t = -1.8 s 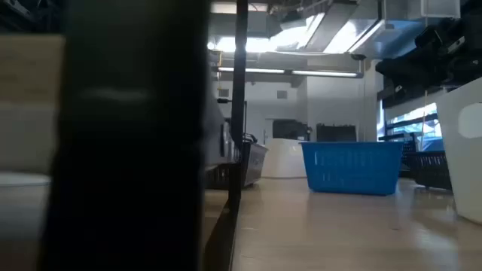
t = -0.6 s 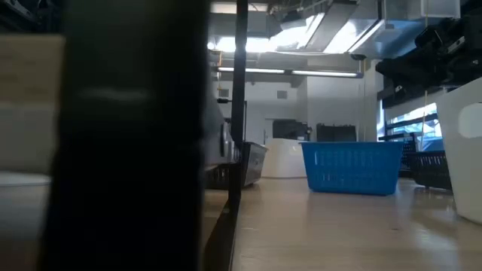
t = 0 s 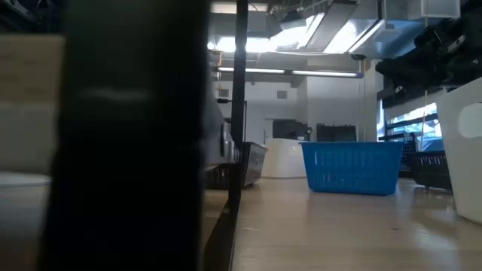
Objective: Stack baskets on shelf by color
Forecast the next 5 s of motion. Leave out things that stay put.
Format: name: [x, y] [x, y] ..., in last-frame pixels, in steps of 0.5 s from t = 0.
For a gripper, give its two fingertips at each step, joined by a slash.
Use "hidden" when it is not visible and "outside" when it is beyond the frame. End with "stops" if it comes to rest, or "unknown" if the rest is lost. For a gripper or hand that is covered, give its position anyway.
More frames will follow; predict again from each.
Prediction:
right gripper: [376, 68]/[378, 66] [381, 50]/[383, 48] [374, 60]/[376, 58] [368, 71]/[371, 70] [365, 90]/[369, 89] [362, 110]/[366, 109] [360, 131]/[364, 129] [358, 148]/[363, 146] [360, 152]/[364, 150] [359, 153]/[363, 152] [362, 157]/[365, 156]

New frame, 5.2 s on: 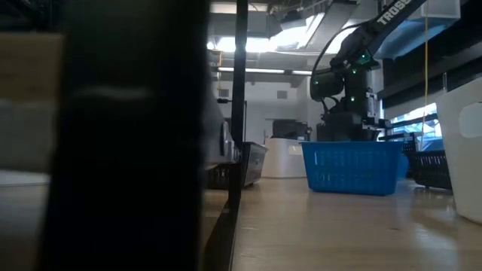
blue plastic basket: [373, 163] [347, 118] [324, 82] [307, 59] [300, 56] [291, 53] [276, 50] [271, 54] stops
right gripper: [364, 159]/[366, 158] [344, 112]/[346, 111] [327, 77]/[329, 75] [315, 57]/[317, 56] [308, 55]/[310, 53] [304, 51]/[307, 50] [294, 47]/[297, 46] [288, 51]/[291, 50] stops
left gripper: outside outside outside outside outside outside outside [237, 33]/[230, 35] [242, 41]/[234, 41] [243, 49]/[235, 48] [243, 49]/[235, 47]

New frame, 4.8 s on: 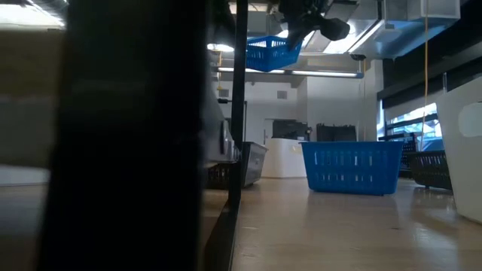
blue plastic basket: [270, 53] [269, 53] [268, 54] [266, 54] [262, 54] [256, 56] [244, 62] [197, 58] hidden [41, 17] hidden
right gripper: [287, 50]/[289, 49] [287, 50]/[289, 49] [287, 51]/[289, 49] [286, 51]/[288, 50] [284, 51]/[287, 50] [281, 49]/[279, 46] [277, 45]/[271, 40] [285, 27]/[281, 23] outside outside outside
left gripper: [243, 50]/[235, 48] [243, 47]/[235, 46] [241, 51]/[234, 50] [238, 54]/[233, 53] [235, 56]/[233, 54] [233, 59]/[230, 58] [227, 66]/[225, 64] [181, 54]/[178, 53] outside outside outside

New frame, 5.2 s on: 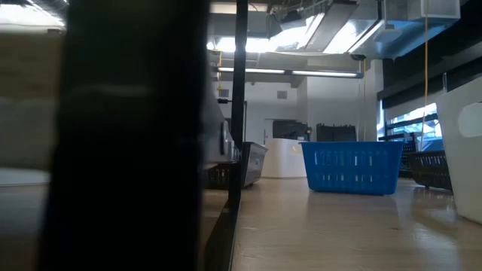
right gripper: outside outside outside outside outside [274, 53]/[270, 44] [266, 107]/[259, 102] [254, 126]/[247, 118] [242, 146]/[234, 135] [239, 150]/[233, 143] [238, 151]/[235, 148]

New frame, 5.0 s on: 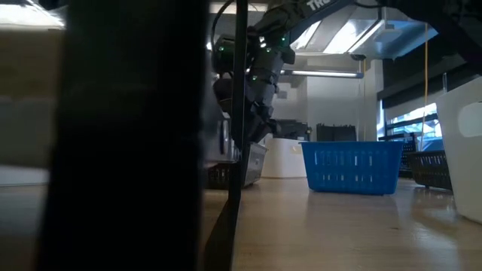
black plastic basket: [230, 165] [224, 164] [215, 114] [199, 74] [193, 61] [188, 52] [186, 49] [184, 48] [182, 46] [179, 45] [177, 44]
right gripper: [238, 151]/[235, 148] [240, 151]/[237, 148] [230, 104]/[229, 102] [217, 64]/[216, 62] [210, 48]/[209, 45] [203, 41]/[201, 39] [200, 40]/[199, 38] [199, 40]/[197, 38] [198, 40]/[196, 37] stops

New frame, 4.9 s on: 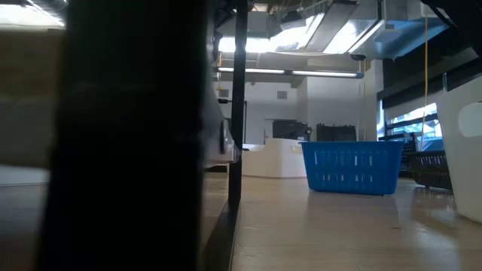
black plastic basket: [177, 44] hidden hidden hidden [34, 15] hidden hidden hidden hidden hidden hidden

